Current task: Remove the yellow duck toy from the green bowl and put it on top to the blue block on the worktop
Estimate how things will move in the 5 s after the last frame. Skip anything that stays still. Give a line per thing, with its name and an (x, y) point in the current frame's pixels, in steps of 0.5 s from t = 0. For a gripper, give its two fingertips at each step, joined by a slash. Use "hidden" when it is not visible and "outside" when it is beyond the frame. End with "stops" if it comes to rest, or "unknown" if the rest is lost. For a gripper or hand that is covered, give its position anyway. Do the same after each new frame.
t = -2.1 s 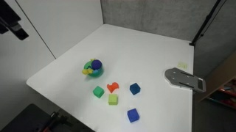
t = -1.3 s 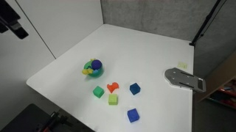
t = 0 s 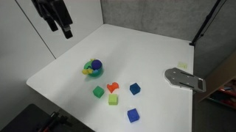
yellow duck toy: (87, 72) (87, 72) (87, 72) (87, 72) (87, 72) (87, 72) (87, 72) (87, 72) (87, 72) (88, 70) (89, 63)
gripper: (69, 39)/(56, 32) (89, 56)/(79, 47) (101, 73)/(95, 62) (99, 79)/(95, 69) (91, 74)/(86, 66) (83, 69)/(78, 61) (83, 70)/(78, 64) (86, 73)/(81, 67) (87, 74)/(81, 69) (86, 73)/(84, 71) (86, 65)/(84, 63)

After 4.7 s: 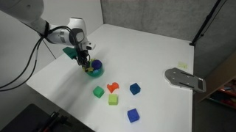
yellow duck toy: (88, 69) (90, 60) (98, 59) (113, 65) (127, 78) (136, 89) (139, 94) (135, 92) (133, 91) (135, 93) (136, 94)
gripper: (87, 72)/(84, 69) (87, 62)/(84, 59) (96, 60)/(93, 57) (111, 68)/(108, 65) (124, 81)/(122, 77) (135, 93)/(133, 89) (137, 98)/(135, 94) (133, 93)/(131, 90) (130, 93)/(128, 90) (132, 91)/(130, 89) (134, 87)/(132, 84)

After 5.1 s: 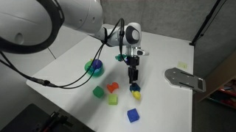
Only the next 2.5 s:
yellow duck toy: (136, 95) (137, 103) (139, 110) stops
gripper: (134, 86)/(132, 84) (134, 80)/(131, 77) (132, 68)/(125, 65) (122, 62)/(114, 57) (106, 53)/(95, 47) (91, 30)/(76, 24)

